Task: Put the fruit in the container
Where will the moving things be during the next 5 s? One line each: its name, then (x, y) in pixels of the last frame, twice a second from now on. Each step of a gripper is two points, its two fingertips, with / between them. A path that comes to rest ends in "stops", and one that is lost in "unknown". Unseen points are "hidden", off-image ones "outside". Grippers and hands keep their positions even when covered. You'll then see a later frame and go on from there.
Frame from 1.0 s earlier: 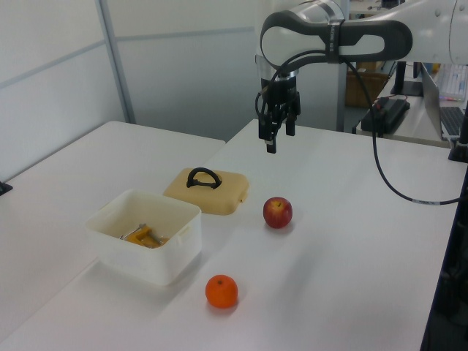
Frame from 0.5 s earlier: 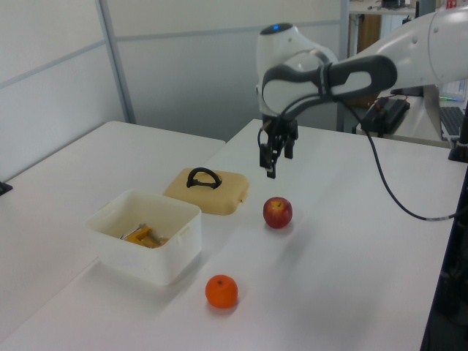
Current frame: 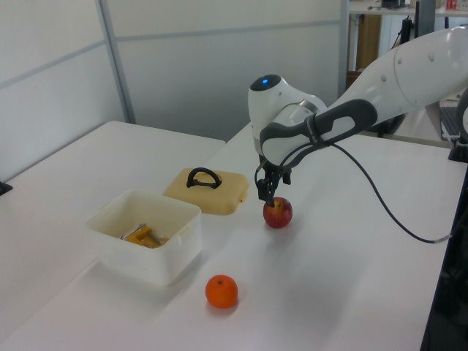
red apple: (278, 213) (277, 207) (271, 202) (230, 170) (184, 195) (178, 235) stops
orange: (222, 292) (222, 292) (222, 292) (222, 292) (222, 292) (222, 292) (222, 292) (222, 292) (222, 292) (211, 270) (186, 216)
gripper: (286, 184)/(271, 205) (286, 202)/(272, 224) (279, 197)/(263, 216) (242, 169)/(217, 178) (195, 196)/(165, 201) (194, 196)/(161, 201) (220, 222)/(193, 241) (227, 267)/(204, 293) (235, 278)/(215, 306) (223, 282)/(204, 303) (197, 218)/(173, 231)

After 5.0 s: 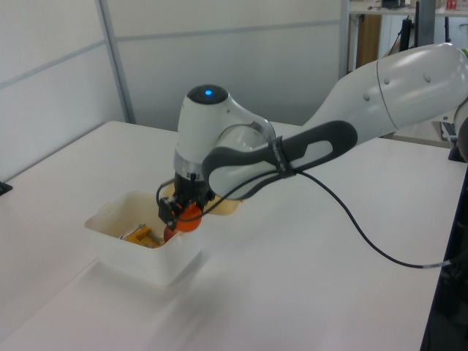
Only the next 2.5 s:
orange: (186, 216) (176, 208) (150, 257) hidden hidden hidden
gripper: (197, 218)/(173, 231) (188, 208)/(160, 215) (188, 201)/(155, 209) (239, 189)/(216, 207) (286, 147)/(268, 164) (305, 126)/(289, 141)

